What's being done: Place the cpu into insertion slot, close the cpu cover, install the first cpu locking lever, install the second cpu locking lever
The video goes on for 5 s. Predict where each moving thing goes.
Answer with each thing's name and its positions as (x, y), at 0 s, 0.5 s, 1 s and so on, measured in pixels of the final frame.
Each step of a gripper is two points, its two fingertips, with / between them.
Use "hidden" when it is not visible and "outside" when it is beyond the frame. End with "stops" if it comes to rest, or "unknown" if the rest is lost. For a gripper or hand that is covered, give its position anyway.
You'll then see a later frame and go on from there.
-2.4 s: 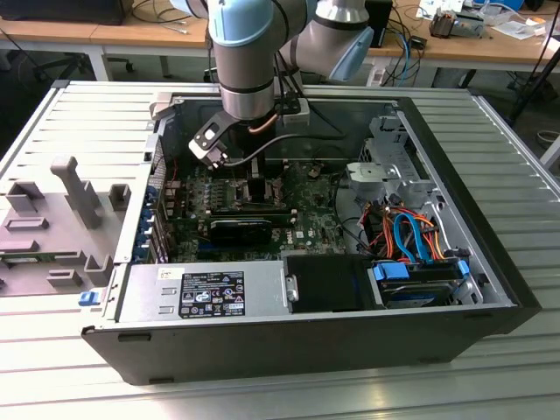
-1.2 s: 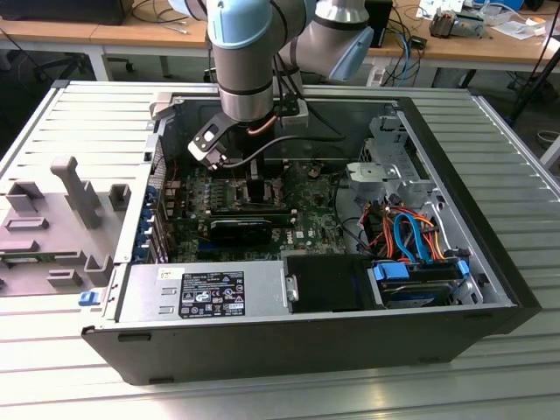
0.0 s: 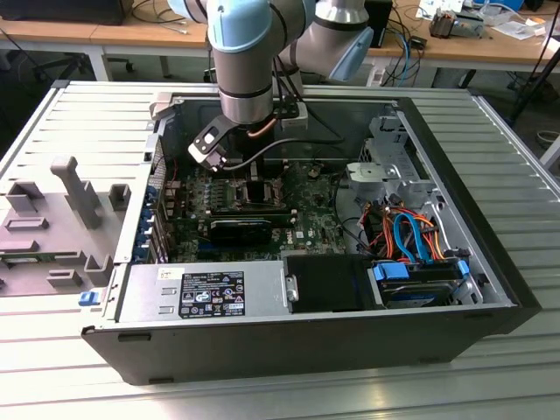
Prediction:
gripper: (258, 205)/(257, 185) (258, 203)/(257, 184) (258, 198)/(257, 179) (258, 193)/(257, 186) (257, 190)/(257, 190) (257, 192)/(257, 192) (257, 193)/(257, 193) (258, 190)/(258, 190) (263, 189)/(263, 189) stops

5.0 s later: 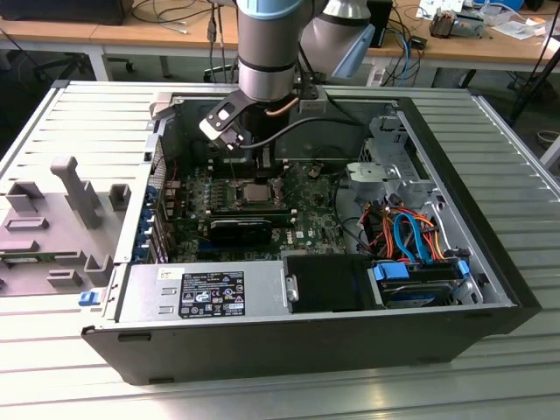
gripper: (261, 185)/(261, 185) (262, 176)/(262, 175) (262, 176)/(262, 175) (262, 175)/(262, 175) (262, 173)/(262, 173) stops

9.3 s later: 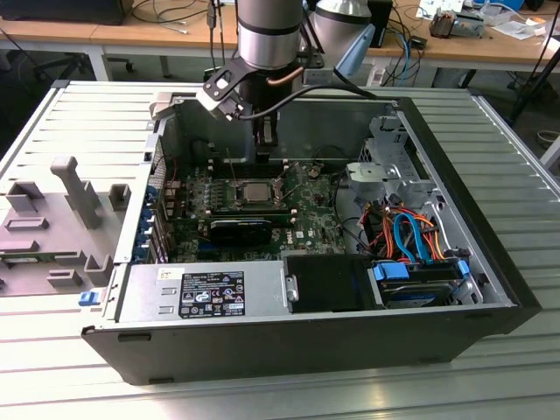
gripper: (262, 162)/(262, 162) (262, 162)/(262, 161) (262, 161)/(262, 160) (262, 160)/(262, 160) (263, 160)/(263, 160) (266, 160)/(266, 160) (268, 160)/(268, 160) (271, 160)/(271, 160) (273, 160)/(273, 160) stops

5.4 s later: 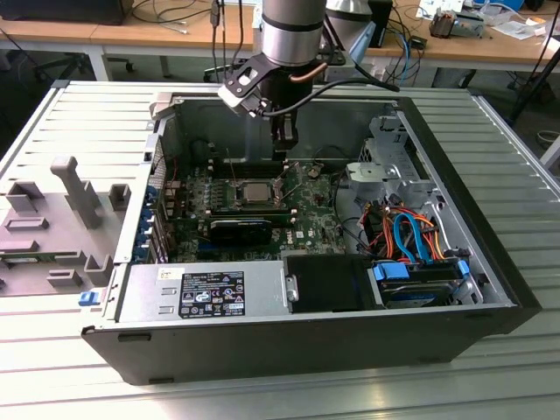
gripper: (279, 160)/(279, 159) (281, 160)/(281, 159) (284, 160)/(284, 159) (285, 160)/(285, 159) (287, 160)/(287, 159) (289, 160)/(289, 159) (291, 160)/(291, 159) (293, 160)/(292, 159) (294, 160)/(294, 159) stops

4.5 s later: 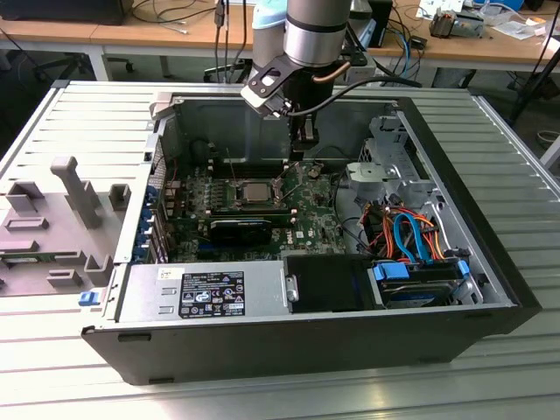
gripper: (296, 160)/(296, 159) (298, 159)/(298, 159) (299, 159)/(299, 159) (301, 159)/(301, 159) (303, 159)/(302, 159) (304, 159)/(304, 159) (306, 159)/(306, 159) stops

